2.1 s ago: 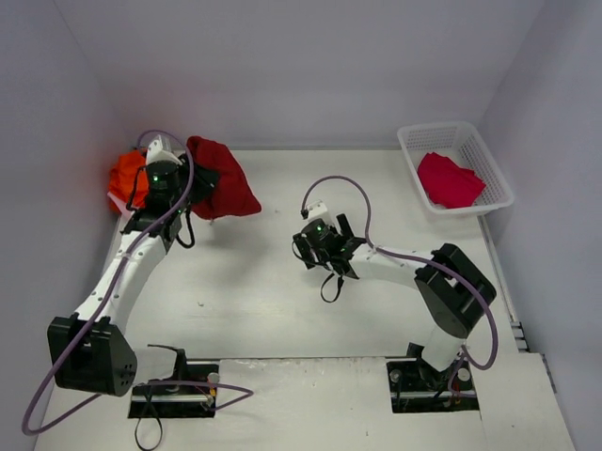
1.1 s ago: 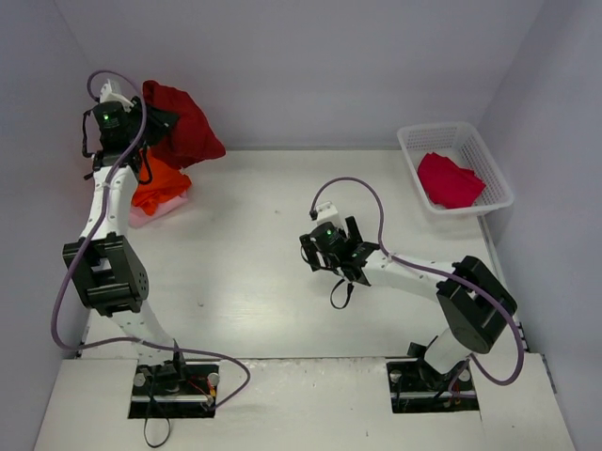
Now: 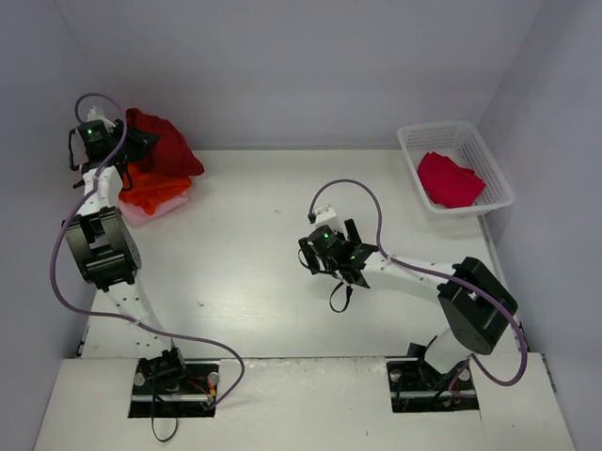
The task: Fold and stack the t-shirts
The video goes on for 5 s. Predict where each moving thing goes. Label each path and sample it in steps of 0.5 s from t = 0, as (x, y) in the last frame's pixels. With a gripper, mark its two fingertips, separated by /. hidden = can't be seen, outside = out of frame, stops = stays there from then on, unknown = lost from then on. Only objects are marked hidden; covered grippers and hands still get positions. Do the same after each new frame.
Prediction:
dark red t-shirt: (161, 146) (152, 155) (148, 165) (148, 170) (146, 173) stops
robot's left gripper: (157, 141)/(158, 138) (141, 150)/(143, 146) (139, 161)/(140, 158) (134, 173)/(135, 169) (130, 179)/(131, 175) (129, 190)/(130, 186) (125, 205)/(130, 180) (115, 211)/(120, 185) (102, 213)/(107, 185) (119, 189)/(126, 163) (176, 167)/(186, 145)

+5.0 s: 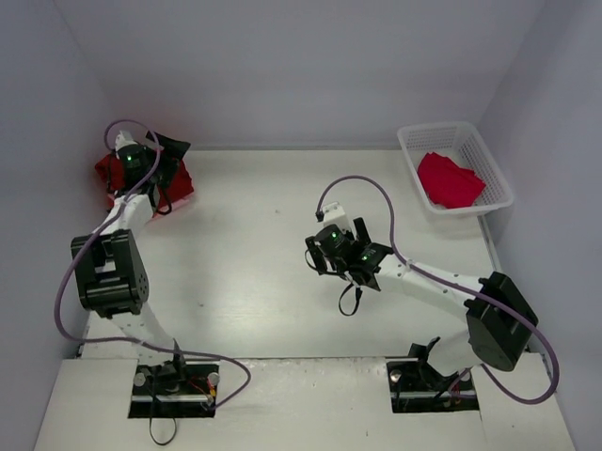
robot's left gripper: (176, 167)/(186, 145) (163, 174)/(170, 152) (148, 179)/(150, 157) (148, 177)/(150, 156) (153, 167)/(155, 145) (160, 128)/(164, 107) (141, 133)/(146, 111) (133, 153)/(140, 132) (136, 161)/(144, 140) (148, 160)/(156, 140) (152, 159)/(161, 140)
robot's right gripper: (325, 260)/(356, 248) (325, 260)/(356, 248) (325, 264)/(355, 252) (324, 266)/(353, 253) (322, 266)/(352, 254) (321, 267)/(351, 255) (322, 269)/(351, 257) (319, 271)/(349, 259) (315, 266)/(345, 255) (313, 263)/(344, 252) (315, 258)/(346, 247)

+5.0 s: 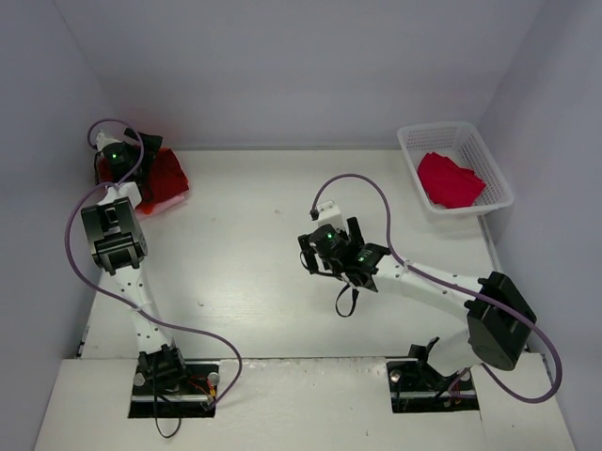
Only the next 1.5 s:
robot's left gripper: (152, 159)/(161, 140) (148, 163)/(157, 142) (124, 136)/(133, 113) (134, 135)/(146, 110)
robot's right gripper: (315, 258)/(346, 247) (317, 259)/(349, 249) (317, 258)/(349, 249) (306, 241)/(340, 233)

